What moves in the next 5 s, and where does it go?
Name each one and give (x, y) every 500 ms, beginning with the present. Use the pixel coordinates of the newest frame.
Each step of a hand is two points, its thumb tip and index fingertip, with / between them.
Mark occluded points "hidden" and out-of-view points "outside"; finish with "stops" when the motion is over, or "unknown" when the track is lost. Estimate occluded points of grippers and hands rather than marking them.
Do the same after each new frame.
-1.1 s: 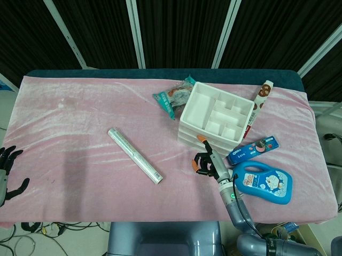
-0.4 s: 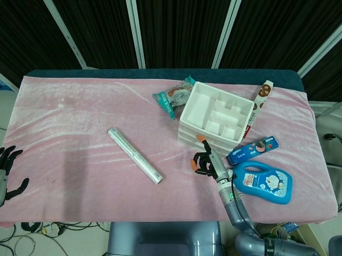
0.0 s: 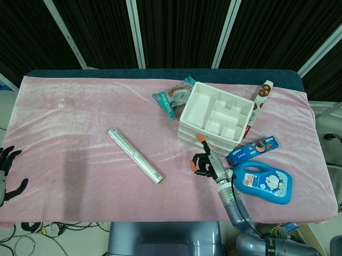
white plastic drawer organizer: (215, 118) (215, 118) (214, 119) (213, 119) (213, 120) stops
clear plastic drawer: (215, 121) (215, 121) (213, 123) (211, 126) (208, 130) (206, 134) (203, 138) (200, 143) (197, 147) stops
right robot hand: (191, 161)/(197, 136) (191, 162)/(197, 136) (189, 164)/(194, 138) (187, 167)/(192, 141) (184, 171)/(189, 144) (182, 175)/(186, 148) (180, 179)/(183, 152) (178, 185)/(179, 157) (175, 190)/(176, 161) (174, 194)/(174, 165) (175, 193)/(175, 165)

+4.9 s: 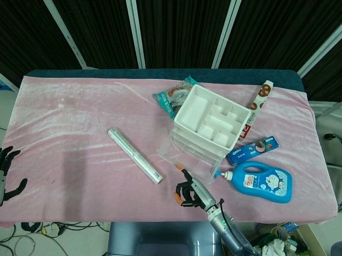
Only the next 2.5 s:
right robot hand: (175, 193)/(175, 164) (175, 193)/(175, 166) (180, 201)/(178, 173) (195, 207)/(192, 179) (229, 198)/(228, 171) (271, 191)/(276, 159)

